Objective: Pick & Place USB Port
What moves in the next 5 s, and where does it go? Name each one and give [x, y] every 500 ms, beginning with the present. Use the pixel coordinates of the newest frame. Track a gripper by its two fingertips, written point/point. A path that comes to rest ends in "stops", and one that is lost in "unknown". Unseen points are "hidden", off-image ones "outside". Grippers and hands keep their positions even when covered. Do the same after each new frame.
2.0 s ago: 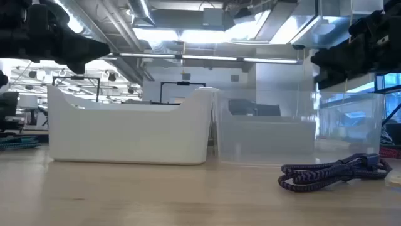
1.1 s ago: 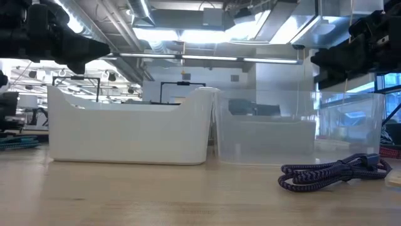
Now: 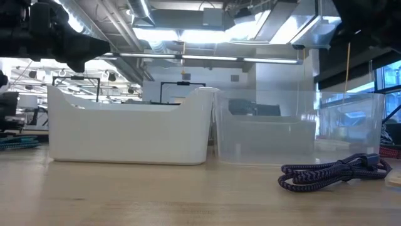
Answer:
white coiled cable: [330, 146] [330, 146] [330, 146] [330, 146] [330, 146] [330, 146] [330, 146] [330, 146] [330, 146] [330, 146] [314, 100]
robot's left gripper: [111, 50]/[110, 47] [110, 32]/[109, 28] [110, 24]/[108, 20] [124, 32]/[124, 29] [134, 45]/[135, 44] [135, 44]/[136, 42] [134, 48]/[135, 47] stops
robot's right gripper: outside outside outside [288, 34]/[287, 38] [310, 81]/[313, 81] [316, 107]/[319, 106] [316, 111]/[319, 110] [317, 136]/[322, 135] [318, 149]/[323, 147] [318, 148]/[320, 148] [304, 115]/[306, 114]

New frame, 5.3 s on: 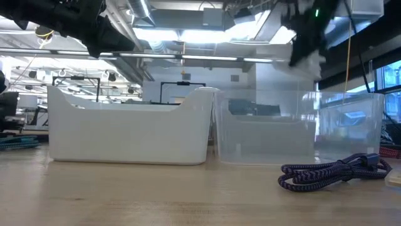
white coiled cable: [302, 66] [274, 24] [262, 62] [259, 87] [260, 101] [261, 111] [265, 116] stops
clear plastic bin: [298, 127] [298, 127] [298, 127] [298, 127] [298, 127] [299, 127] [306, 126] [311, 125] stops
robot's right gripper: [290, 66]/[291, 66] [276, 6]/[275, 10] [262, 63]/[263, 65] [256, 93]/[257, 93] [255, 103]/[256, 103] [259, 132]/[260, 131] [256, 138]/[260, 134] [254, 119]/[259, 114] [291, 87]/[289, 88] [286, 113]/[286, 113] [264, 128]/[264, 128]

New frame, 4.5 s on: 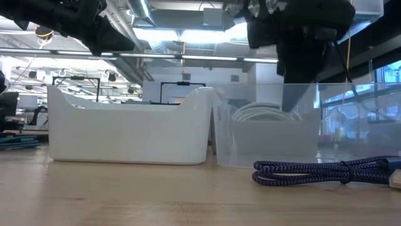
clear plastic bin: [311, 125] [311, 125] [310, 125] [307, 126] [303, 127] stops
robot's left gripper: [134, 48]/[135, 46] [134, 48]/[135, 46] [134, 48]/[135, 46] [134, 48]/[135, 46] [134, 48]/[135, 46] [134, 49]/[135, 47] [127, 77]/[130, 76] [98, 104]/[101, 105] [91, 121]/[97, 124] [88, 125]/[96, 130] [84, 131]/[89, 135]
robot's right gripper: [286, 113]/[286, 113] [264, 128]/[264, 128] [237, 119]/[237, 119] [225, 122]/[225, 122] [226, 118]/[226, 118] [272, 81]/[272, 81] [311, 55]/[311, 55] [315, 52]/[315, 52] [313, 53]/[315, 52] [313, 53]/[314, 52] [310, 54]/[311, 53]

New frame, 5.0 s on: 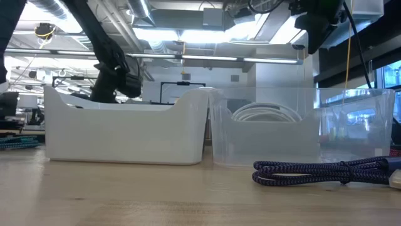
grey braided cable: hidden hidden hidden hidden hidden hidden hidden hidden [147, 70] [144, 62] [140, 48]
robot's left gripper: [84, 131]/[89, 135] [82, 133]/[88, 137] [88, 137]/[94, 141] [84, 133]/[89, 138] [91, 129]/[95, 132] [94, 133]/[98, 135] [88, 136]/[92, 140] [97, 131]/[97, 131] [146, 86]/[146, 86] [150, 55]/[150, 55] [147, 45]/[147, 45]
robot's right gripper: [310, 54]/[311, 53] [307, 54]/[309, 54] [305, 48]/[306, 48] [306, 43]/[306, 43] [304, 43]/[305, 42] [305, 43]/[305, 43] [304, 43]/[305, 43] [305, 43]/[306, 43] [304, 42]/[305, 42] [300, 41]/[301, 41] [298, 41]/[299, 40]

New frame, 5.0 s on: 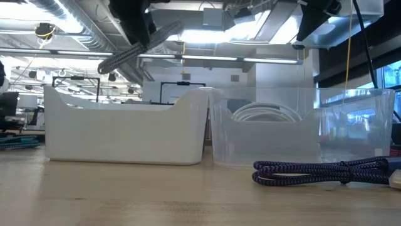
grey braided cable: [140, 48] [138, 79] [138, 115] hidden hidden hidden hidden hidden hidden hidden hidden
robot's left gripper: [147, 45]/[147, 45] [145, 80]/[145, 80] [145, 121]/[145, 121] [148, 132]/[145, 131] [159, 88]/[155, 83] [139, 35]/[140, 33] [118, 60]/[122, 61] [138, 108]/[144, 107] [135, 142]/[146, 141] [138, 144]/[148, 143] [143, 143]/[144, 143]

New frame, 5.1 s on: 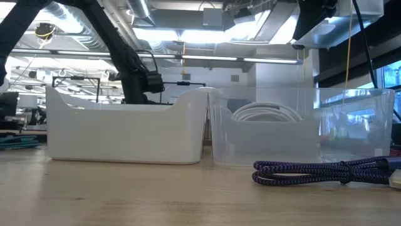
black cable: hidden [157, 73] [170, 19] [169, 60] hidden hidden hidden hidden hidden hidden hidden
robot's left gripper: [144, 141]/[145, 141] [163, 76]/[164, 75] [175, 24]/[175, 23] [171, 67]/[171, 66] [169, 106]/[169, 106] [160, 143]/[160, 143] [173, 137]/[172, 137] [169, 122]/[166, 121] [174, 98]/[171, 94] [174, 55]/[174, 49] outside

